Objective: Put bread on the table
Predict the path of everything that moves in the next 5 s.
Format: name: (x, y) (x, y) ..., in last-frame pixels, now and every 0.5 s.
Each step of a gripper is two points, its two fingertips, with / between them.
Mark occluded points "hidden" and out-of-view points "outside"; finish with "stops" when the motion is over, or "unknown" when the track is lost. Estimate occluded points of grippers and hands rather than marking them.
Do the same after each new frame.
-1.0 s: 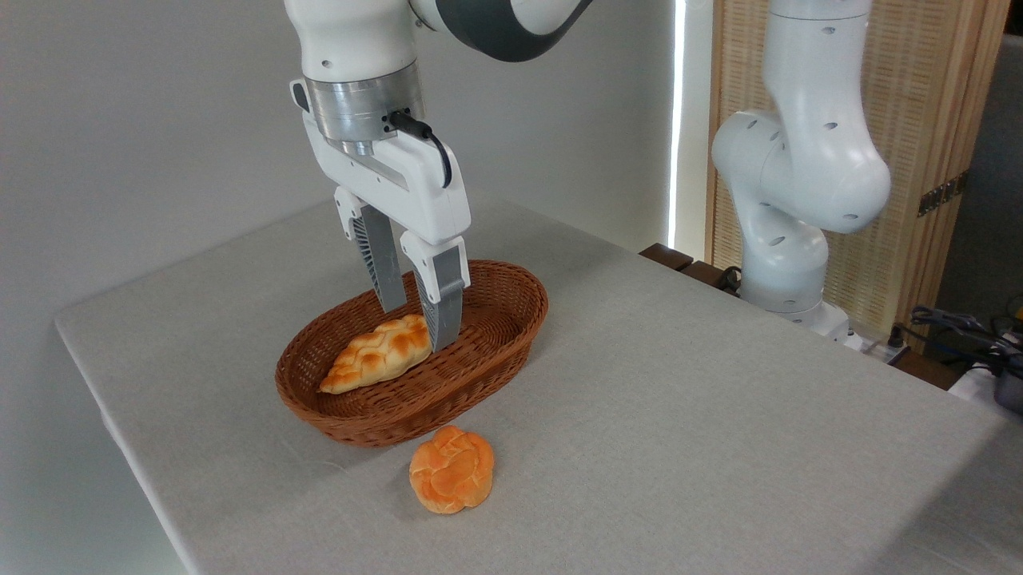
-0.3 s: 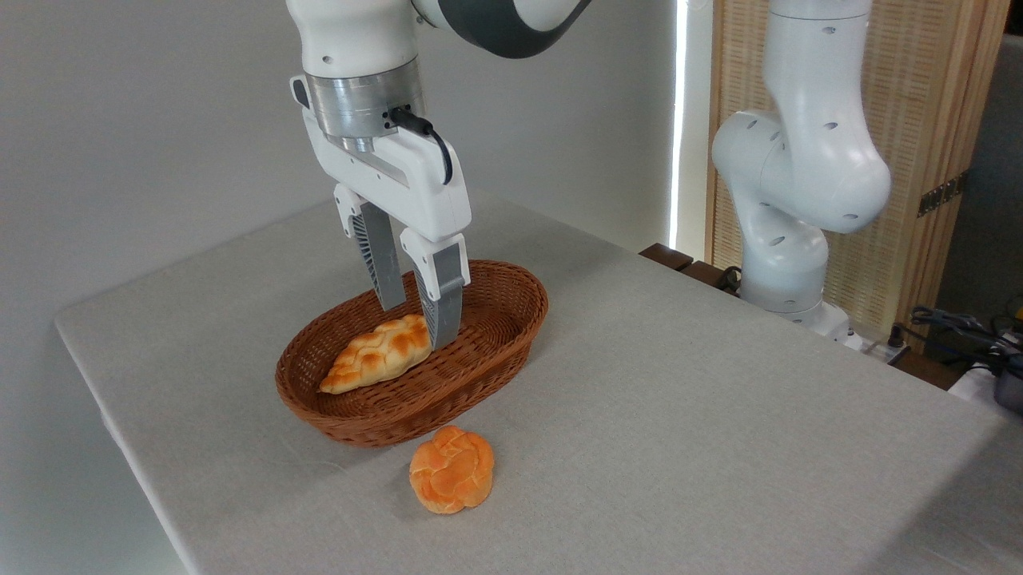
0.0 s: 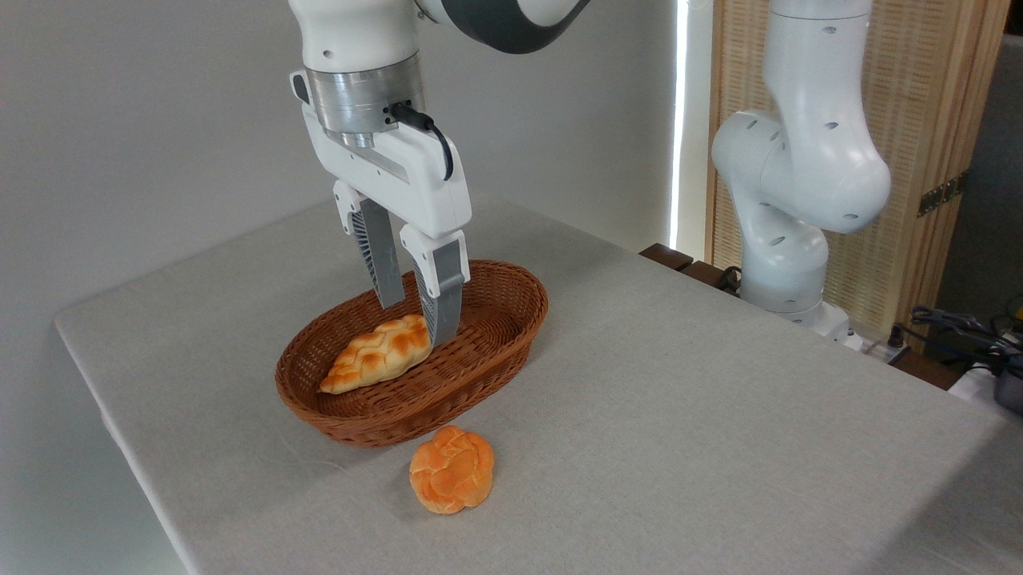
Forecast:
robot gripper: (392, 303)/(444, 340) (392, 303)/(444, 340) (392, 304)/(445, 341) (393, 305)/(446, 343) (393, 305)/(446, 343) (393, 304)/(446, 342) (394, 300)/(448, 337) (395, 298)/(449, 335) (398, 297)/(451, 334) (393, 310)/(435, 344) (387, 326)/(414, 357)

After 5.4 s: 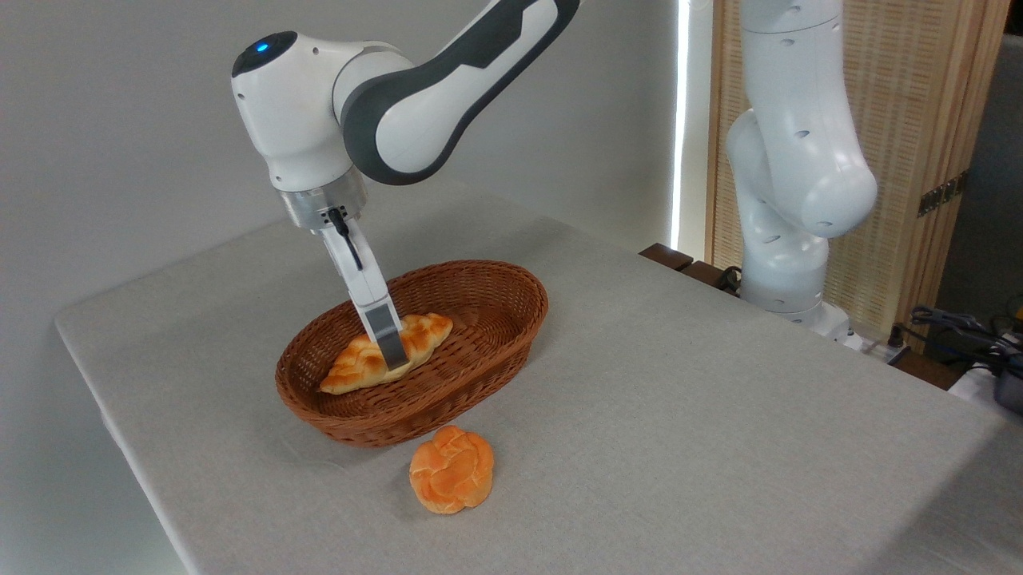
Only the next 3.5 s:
long braided bread: (385, 351) (385, 351) (385, 351) (379, 339) (429, 333) (531, 401) (543, 422) (550, 446)
robot gripper: (382, 339)/(398, 367) (384, 339)/(396, 364) (384, 342)/(393, 359) (377, 324)/(390, 342) (421, 315)/(446, 334) (513, 374)/(550, 398) (526, 388)/(571, 417) (515, 379)/(582, 425)

